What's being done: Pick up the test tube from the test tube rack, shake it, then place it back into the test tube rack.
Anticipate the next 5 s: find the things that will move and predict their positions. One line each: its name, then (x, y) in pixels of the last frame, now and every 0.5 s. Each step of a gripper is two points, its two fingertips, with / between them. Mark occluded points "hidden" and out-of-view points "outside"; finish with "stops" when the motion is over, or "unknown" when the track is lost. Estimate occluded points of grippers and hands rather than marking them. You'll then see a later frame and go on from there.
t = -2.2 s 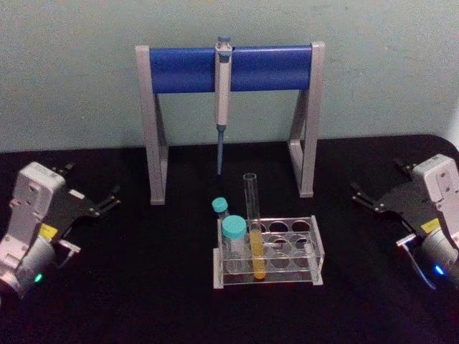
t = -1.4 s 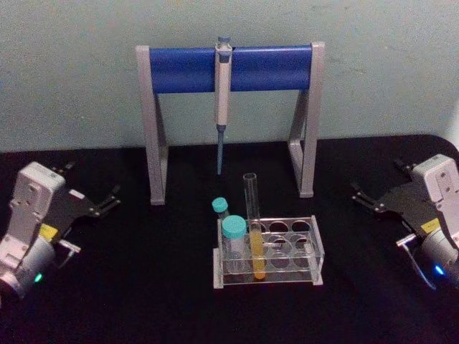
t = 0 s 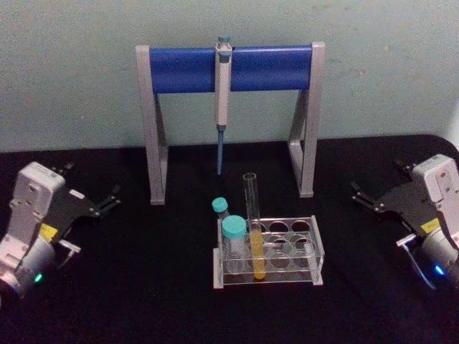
robot's right gripper: (356, 184)/(397, 161) (356, 184)/(397, 161) (355, 187)/(396, 165) (336, 201)/(377, 177) (299, 214)/(337, 188) (265, 220)/(300, 192) (248, 217)/(281, 189) (238, 214)/(270, 186) (237, 214)/(269, 186) (240, 210)/(265, 188) (249, 203)/(258, 195)

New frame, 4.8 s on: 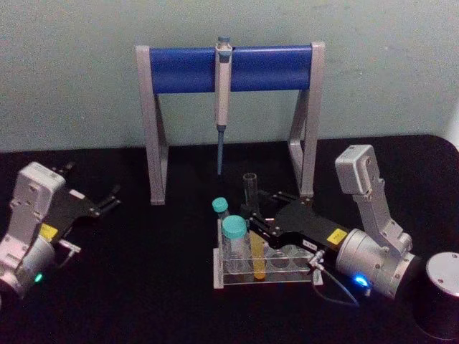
glass test tube with orange liquid: (255, 226) (255, 225) (256, 224) (259, 221) (265, 216) (270, 190) (276, 166) (283, 154) (305, 164) (296, 161) (279, 156)
robot's right gripper: (245, 206)/(261, 192) (250, 203)/(258, 196) (251, 202)/(258, 195) (256, 202)/(263, 195) (265, 197)/(273, 190) (270, 175)/(279, 168) (277, 145)/(286, 138) (283, 135)/(292, 128) (310, 141)/(320, 135) (280, 160)/(289, 152) (274, 137)/(283, 131)

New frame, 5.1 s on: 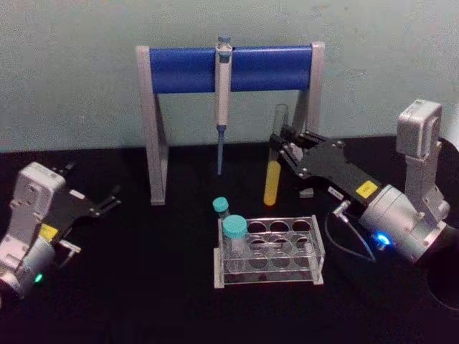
glass test tube with orange liquid: (275, 155) (292, 159) (301, 166) (280, 177) (272, 161) (282, 156) (293, 158) (291, 166) (276, 177) (280, 165) (285, 155)
robot's right gripper: (276, 135)/(285, 129) (288, 132)/(297, 126) (306, 148)/(315, 141) (276, 158)/(284, 151) (273, 139)/(282, 132) (284, 135)/(293, 129) (293, 134)/(302, 128) (308, 154)/(317, 147) (277, 162)/(286, 155) (275, 140)/(284, 133) (288, 132)/(297, 126)

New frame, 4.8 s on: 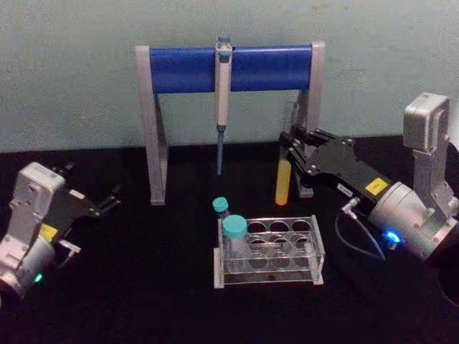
glass test tube with orange liquid: (286, 153) (283, 157) (279, 161) (269, 177) (263, 193) (262, 202) (260, 213) (258, 223) stops
robot's right gripper: (287, 133)/(296, 127) (288, 133)/(297, 127) (284, 136)/(294, 130) (268, 157)/(276, 150) (263, 175)/(270, 167) (261, 180)/(269, 173) (259, 194)/(267, 188) (256, 205)/(264, 198) (256, 206)/(264, 199) (249, 210)/(268, 194) (243, 217)/(275, 189)

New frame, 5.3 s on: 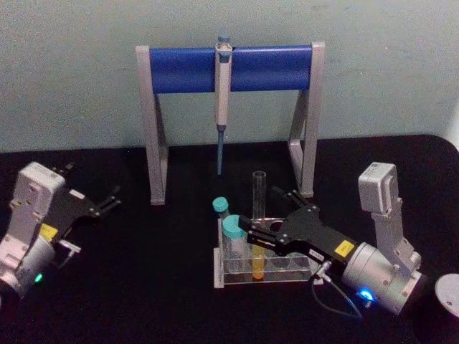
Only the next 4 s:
robot's right gripper: (243, 217)/(275, 189) (246, 201)/(279, 172) (297, 140)/(342, 112) (334, 161)/(380, 144) (333, 201)/(376, 187) (331, 216)/(373, 202) stops

